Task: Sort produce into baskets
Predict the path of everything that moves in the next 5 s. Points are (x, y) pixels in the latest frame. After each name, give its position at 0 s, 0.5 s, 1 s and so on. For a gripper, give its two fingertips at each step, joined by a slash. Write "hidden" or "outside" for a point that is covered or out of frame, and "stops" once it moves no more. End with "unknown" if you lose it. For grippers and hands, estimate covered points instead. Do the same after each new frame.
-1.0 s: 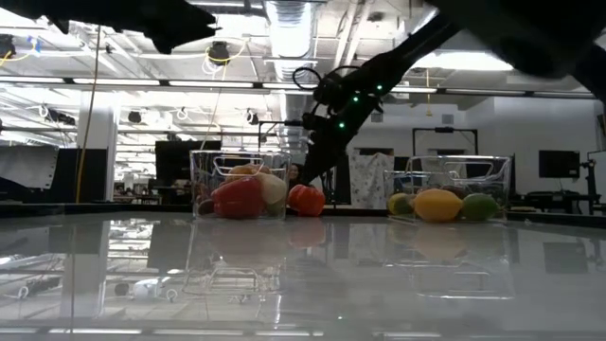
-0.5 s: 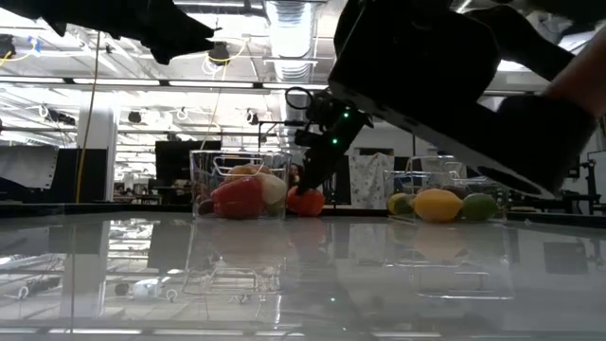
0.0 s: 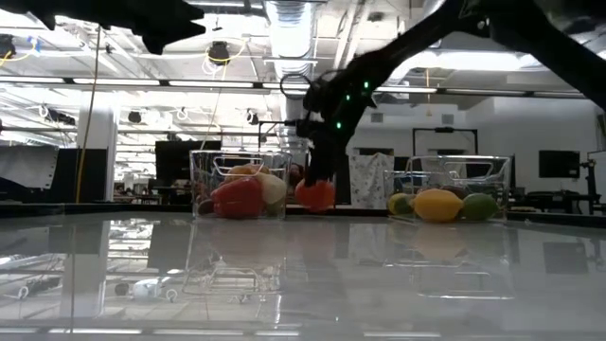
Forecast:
orange-red bell pepper: (315, 195) (294, 190) (273, 185) (265, 184) stops
white garlic bulb: (271, 189) (269, 194) (268, 200) stops
robot's left gripper: (207, 34)/(206, 21) (200, 19)/(198, 4) outside (183, 4)/outside outside (160, 54)/(158, 39) (161, 60)/(159, 48) (158, 88)/(159, 81) (146, 127)/(145, 123) stops
robot's right gripper: (304, 186)/(310, 189) (270, 123)/(280, 124) (250, 104)/(264, 114) (297, 51)/(307, 70) (383, 42)/(387, 70) (451, 70)/(446, 98) (473, 82)/(457, 113) (468, 93)/(458, 123) (470, 106)/(460, 133) stops

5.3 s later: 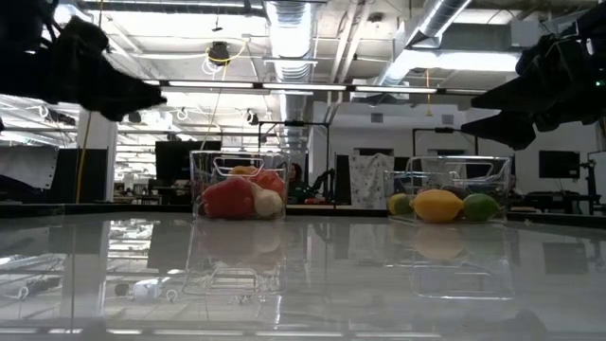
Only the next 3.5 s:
robot's left gripper: (163, 110)/(158, 103) (167, 96)/(161, 87) stops

